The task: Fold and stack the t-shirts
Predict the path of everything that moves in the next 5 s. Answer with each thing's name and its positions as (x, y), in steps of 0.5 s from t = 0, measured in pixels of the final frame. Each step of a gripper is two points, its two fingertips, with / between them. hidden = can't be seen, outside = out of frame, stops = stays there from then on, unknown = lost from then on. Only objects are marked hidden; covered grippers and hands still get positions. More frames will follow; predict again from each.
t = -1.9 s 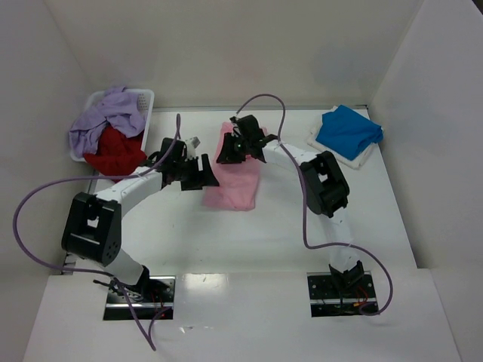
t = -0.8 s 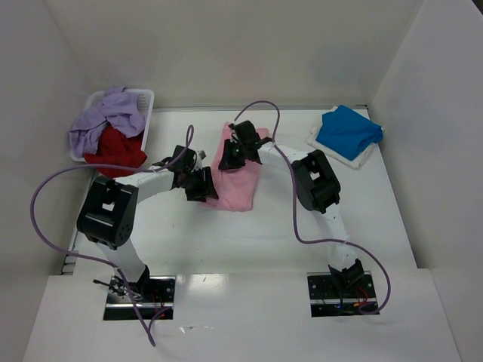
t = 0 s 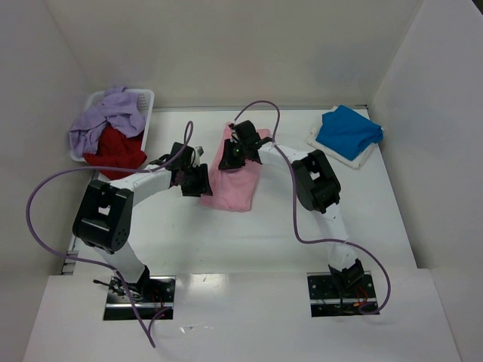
pink t-shirt: (236, 170) (236, 170) (235, 172) (234, 175) (233, 178) (232, 182) stops
robot's left gripper: (200, 195)/(212, 194) (201, 197)/(207, 197) (204, 200)/(204, 200) (203, 204)/(203, 204) (202, 209)/(203, 209) (207, 221)/(210, 221) (208, 224)/(211, 223) (208, 225)/(211, 224) (207, 226)/(211, 226) stops
robot's right gripper: (220, 168)/(222, 168) (220, 168)/(222, 168) (223, 164)/(226, 165) (227, 163)/(228, 163) (225, 151)/(231, 151) (246, 167)/(257, 168) (257, 206)/(269, 208) (250, 214)/(261, 215) (251, 221)/(260, 222) (256, 222)/(256, 222) (260, 218)/(260, 218)

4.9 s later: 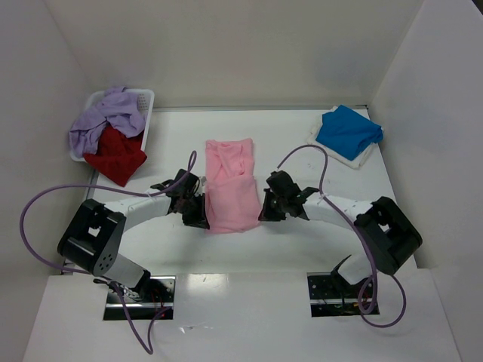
pink t-shirt: (231, 186) (230, 177) (229, 168) (228, 161) (227, 158) stops
robot's left gripper: (208, 227)/(208, 227) (211, 200)/(211, 200) (205, 165)/(205, 165) (204, 145)/(204, 145) (195, 136)/(210, 133) (202, 125)/(205, 125) (215, 149)/(215, 149) (213, 135)/(214, 135) (206, 141)/(215, 139) (202, 123)/(219, 121) (228, 155)/(242, 155)
robot's right gripper: (260, 218)/(260, 218) (255, 197)/(255, 197) (254, 151)/(254, 151) (248, 131)/(248, 131) (244, 131)/(252, 133) (256, 117)/(256, 117) (234, 146)/(234, 146) (239, 137)/(239, 137) (249, 143)/(249, 143) (257, 137)/(260, 138) (242, 159)/(242, 159)

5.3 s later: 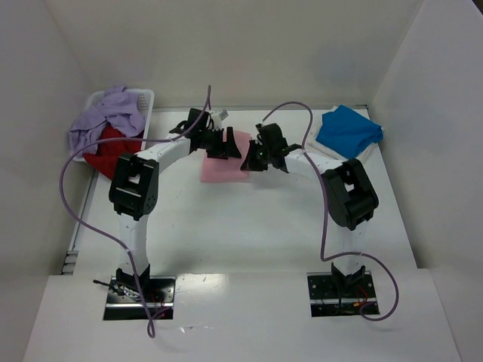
robot's left gripper: (228, 157)/(241, 157) (232, 141)/(246, 140) (233, 140)/(247, 139) (226, 136)/(243, 135) (205, 124)/(224, 123) (208, 155)/(210, 155) (216, 168)/(216, 168) (214, 178)/(214, 178) (213, 179)/(213, 179) (214, 161)/(218, 160) (240, 168)/(242, 168)
robot's right gripper: (242, 167)/(242, 167) (243, 178)/(243, 178) (243, 178)/(243, 178) (246, 177)/(246, 177) (253, 134)/(254, 134) (242, 142)/(242, 142) (232, 132)/(232, 132) (241, 143)/(241, 143) (248, 137)/(248, 137) (257, 125)/(257, 125) (246, 152)/(246, 152)

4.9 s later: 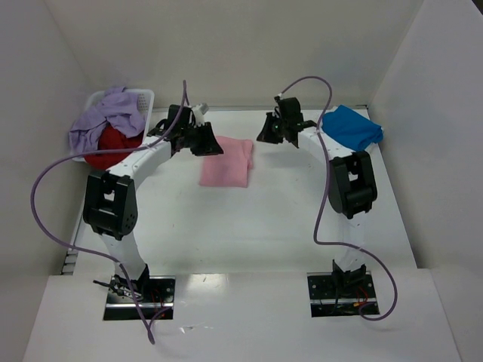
pink t-shirt: (226, 162) (226, 162) (226, 162) (230, 165) (230, 170) (230, 171) (230, 171) (230, 171) (231, 170) stops
robot's left gripper: (219, 153)/(223, 152) (246, 173)/(246, 173) (245, 181)/(245, 181) (242, 188)/(242, 188) (233, 181)/(246, 180) (197, 161)/(213, 157) (200, 181)/(209, 179) (206, 189)/(210, 188) (205, 195)/(215, 193) (195, 153)/(211, 150) (212, 155)/(217, 153)
robot's right gripper: (257, 139)/(257, 139) (244, 148)/(244, 148) (244, 151)/(244, 151) (252, 145)/(252, 145) (255, 133)/(257, 134) (254, 158)/(254, 158) (249, 177)/(249, 177) (251, 176)/(251, 176) (257, 169)/(258, 169) (269, 137)/(272, 138) (248, 171)/(248, 171)

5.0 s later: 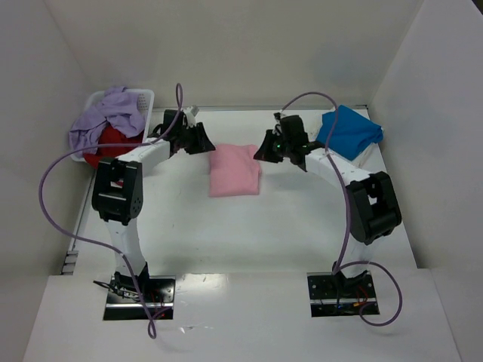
robot's left gripper: (209, 150)/(215, 148) (212, 150)/(218, 149) (206, 154)/(217, 152) (195, 128)/(214, 127) (190, 169)/(210, 167) (183, 171)/(204, 168) (182, 178)/(203, 174) (182, 180)/(203, 176) (181, 176)/(202, 172) (183, 181)/(204, 176) (184, 180)/(204, 176)
robot's right gripper: (255, 157)/(255, 157) (248, 182)/(248, 182) (246, 192)/(246, 192) (259, 151)/(279, 157) (270, 152)/(289, 160) (270, 152)/(289, 160) (268, 153)/(287, 160) (267, 156)/(285, 164) (261, 163)/(278, 172) (255, 162)/(271, 171) (244, 162)/(260, 170)

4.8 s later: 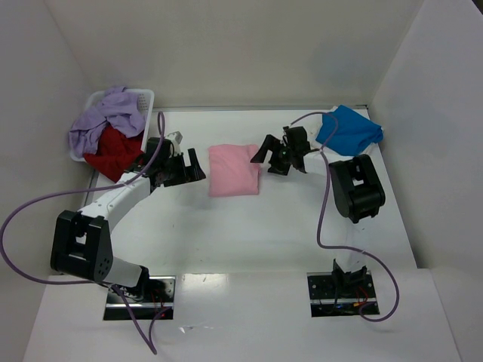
pink t-shirt: (235, 170) (235, 170) (233, 170) (232, 168) (238, 161) (245, 155) (247, 157) (248, 157) (248, 156) (253, 152) (277, 135)
robot's right gripper: (252, 162)/(268, 170) (244, 162)/(259, 170) (242, 164)/(253, 169) (249, 169)/(249, 169) (255, 150)/(255, 150) (264, 154)/(264, 154) (265, 159)/(275, 163) (262, 158)/(272, 164) (261, 159)/(267, 162) (266, 156)/(266, 156) (289, 121)/(289, 121)

